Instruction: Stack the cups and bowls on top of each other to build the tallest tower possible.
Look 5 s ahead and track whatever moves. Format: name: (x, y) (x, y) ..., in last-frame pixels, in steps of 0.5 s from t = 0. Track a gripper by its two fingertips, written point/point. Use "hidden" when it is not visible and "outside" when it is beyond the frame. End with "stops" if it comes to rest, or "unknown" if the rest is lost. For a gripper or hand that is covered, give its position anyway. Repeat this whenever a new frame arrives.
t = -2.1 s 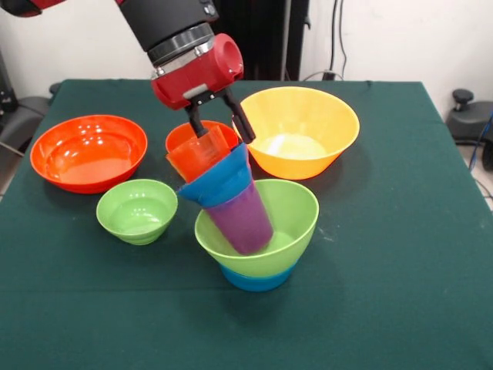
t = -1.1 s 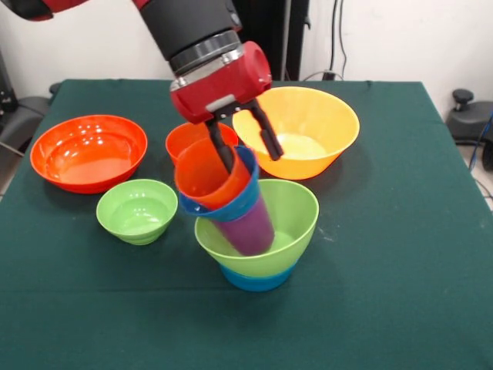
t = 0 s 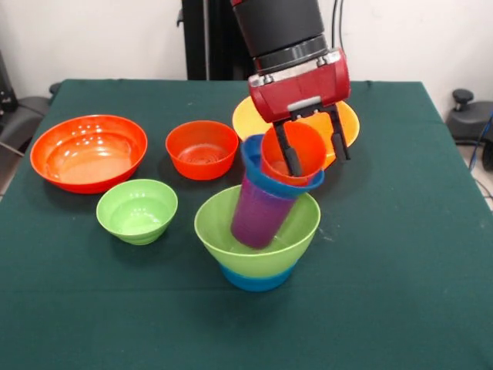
orange cup: (292, 156) (300, 167) (310, 167) (310, 167) (312, 167) (313, 167) (313, 168) (314, 168) (312, 165) (309, 162) (281, 149)
small blue bowl: (281, 168) (296, 177) (300, 181) (300, 181) (300, 180) (300, 180) (300, 180) (300, 180) (300, 180) (300, 181) (283, 175)
gripper: (348, 159)/(313, 170) (326, 160)/(291, 166) (286, 156)/(250, 159) (267, 158)/(231, 159) (290, 154)/(255, 156) (295, 142)/(259, 143) (308, 137)/(272, 137) (313, 135)/(280, 134) (305, 137)/(273, 134) (295, 149)/(264, 145) (269, 158)/(237, 151)

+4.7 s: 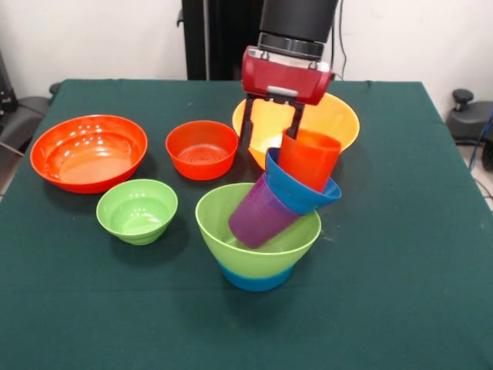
orange cup: (307, 160) (263, 142) (248, 141) (241, 144) (233, 156) (246, 161) (269, 166) (303, 171) (317, 169) (322, 171) (325, 172)
small blue bowl: (300, 182) (272, 170) (260, 169) (255, 168) (248, 169) (258, 173) (270, 178) (293, 178) (300, 176) (302, 178) (301, 180)
purple cup: (267, 211) (256, 210) (251, 210) (251, 211) (257, 213) (261, 214) (266, 215) (275, 216) stops
gripper: (287, 154)/(255, 148) (254, 160)/(222, 153) (236, 160)/(206, 152) (236, 164)/(206, 155) (228, 175)/(197, 168) (239, 182)/(207, 176) (275, 181)/(241, 177) (308, 176)/(273, 172) (304, 171)/(268, 167) (295, 167)/(259, 163) (295, 168)/(259, 163)

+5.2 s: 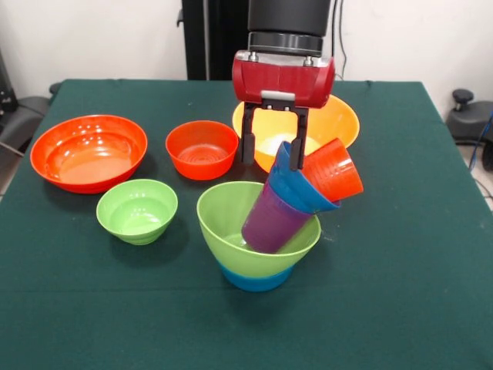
gripper: (295, 168)/(259, 164) (295, 168)/(259, 163) (295, 161)/(260, 156) (292, 151)/(258, 144) (306, 139)/(271, 132) (377, 129)/(340, 124) (398, 126)/(363, 120) (361, 131)/(329, 119) (313, 135)/(283, 119) (307, 143)/(277, 126) (318, 145)/(289, 127)

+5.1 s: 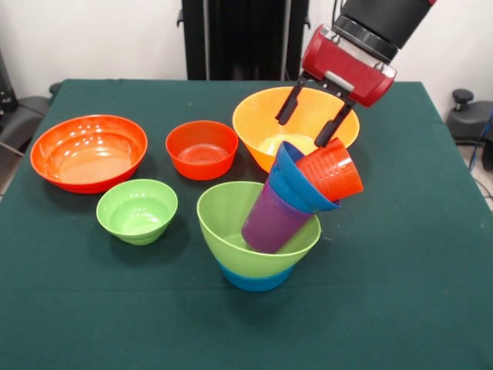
gripper: (318, 145)/(289, 128) (327, 130)/(301, 111) (337, 125)/(311, 106) (353, 131)/(326, 112) (361, 136)/(334, 116) (352, 139)/(326, 118) (334, 137)/(309, 115) (331, 141)/(306, 119) (328, 147)/(304, 125) (327, 158)/(303, 136) (309, 169)/(283, 147)

